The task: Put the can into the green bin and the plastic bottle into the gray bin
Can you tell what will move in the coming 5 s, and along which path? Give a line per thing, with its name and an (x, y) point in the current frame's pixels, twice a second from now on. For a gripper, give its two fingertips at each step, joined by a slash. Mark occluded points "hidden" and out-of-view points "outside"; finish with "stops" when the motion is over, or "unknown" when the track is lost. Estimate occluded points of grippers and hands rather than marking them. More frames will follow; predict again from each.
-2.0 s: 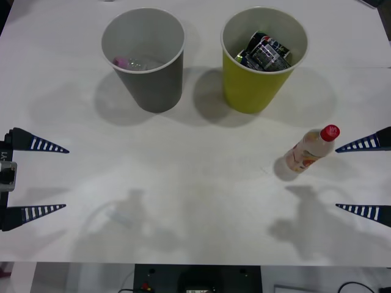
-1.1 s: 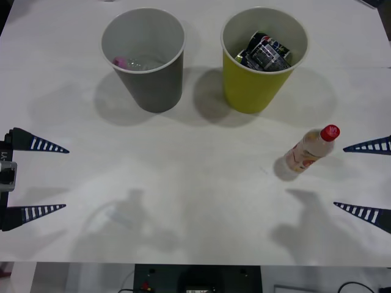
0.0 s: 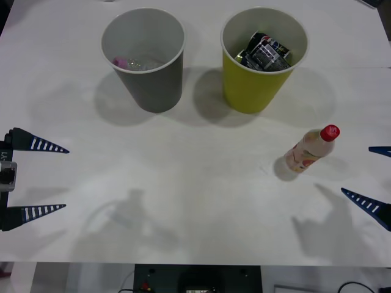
plastic bottle with red cap: (310, 150) (310, 150) (310, 150) (310, 150) (310, 150) (310, 150) (310, 150) (308, 150) (310, 148) (311, 145) (306, 135)
robot's right gripper: (346, 188)/(371, 151) (346, 186)/(366, 148) (332, 179)/(352, 144) (315, 174)/(336, 143) (300, 165)/(323, 139) (288, 159)/(313, 136) (289, 154)/(306, 139) (295, 149)/(299, 144) (296, 149)/(300, 144) (299, 149)/(303, 143) (295, 146)/(299, 140)

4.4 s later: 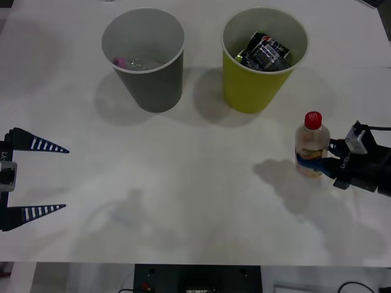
plastic bottle with red cap: (312, 146) (307, 137) (302, 127) (295, 112) (273, 74) (236, 36) (193, 10) (161, 6) (140, 15) (148, 36) (159, 43)
robot's right gripper: (299, 150)/(303, 144) (296, 147)/(300, 141) (294, 142)/(298, 136) (279, 122)/(284, 116) (260, 84)/(264, 76) (224, 47)/(228, 40) (175, 15)/(181, 9) (138, 4)/outside (125, 4)/outside (117, 14)/outside (165, 18)/outside

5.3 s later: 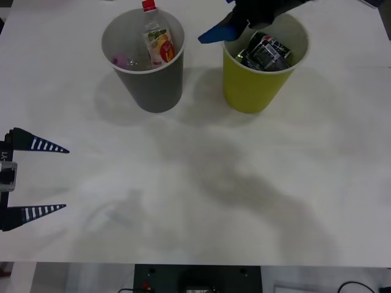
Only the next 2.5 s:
robot's right gripper: (203, 35)/outside (257, 90)/(272, 45) (298, 131)/(304, 81) (325, 162)/(326, 110) (340, 188)/(340, 136) (339, 197)/(340, 146)

